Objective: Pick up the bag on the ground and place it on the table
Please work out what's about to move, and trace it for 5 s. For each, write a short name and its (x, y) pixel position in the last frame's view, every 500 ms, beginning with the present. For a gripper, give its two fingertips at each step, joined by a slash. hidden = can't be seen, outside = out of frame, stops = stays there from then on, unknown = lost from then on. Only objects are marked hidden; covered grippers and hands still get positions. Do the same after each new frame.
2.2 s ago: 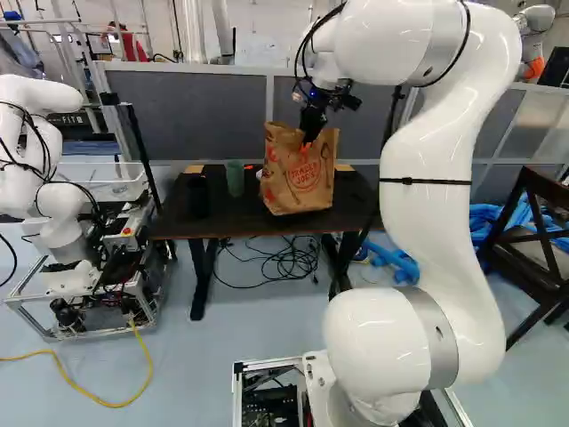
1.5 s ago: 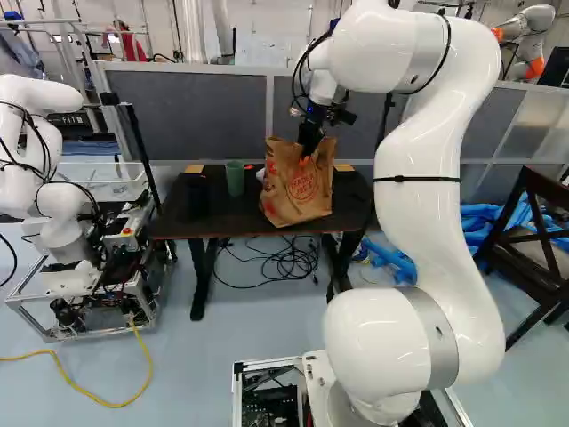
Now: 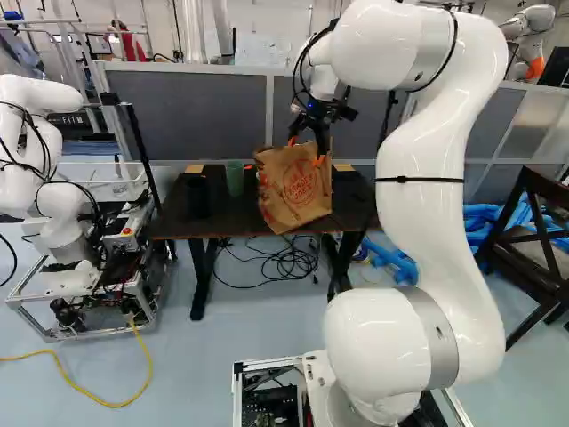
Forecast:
brown Trader Joe's paper bag: (294, 185) (294, 185) (294, 185) (294, 185) (294, 185) (293, 180) (290, 173) (288, 166) (286, 162) stops
robot's right gripper: (292, 151)/(313, 167) (292, 142)/(314, 159) (294, 134)/(317, 151) (302, 126)/(329, 141) (305, 118)/(332, 134) stops

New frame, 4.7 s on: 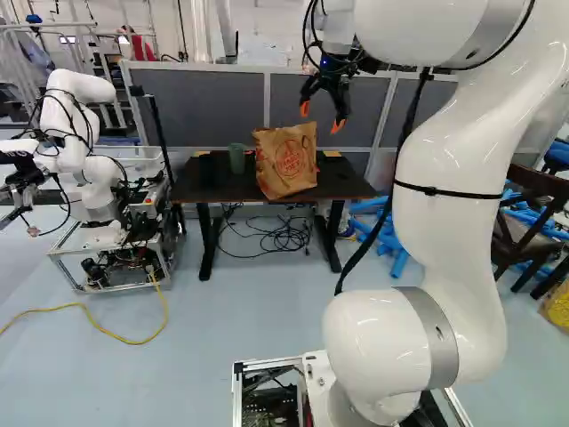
robot's right gripper: (305, 118)/(332, 134) (304, 120)/(331, 137) (302, 125)/(330, 142) (300, 131)/(329, 149) (297, 140)/(327, 158) (295, 151)/(327, 166) (293, 163)/(327, 174) (293, 174)/(329, 180) (293, 182)/(330, 185) (294, 188)/(332, 188) (294, 191)/(333, 190)

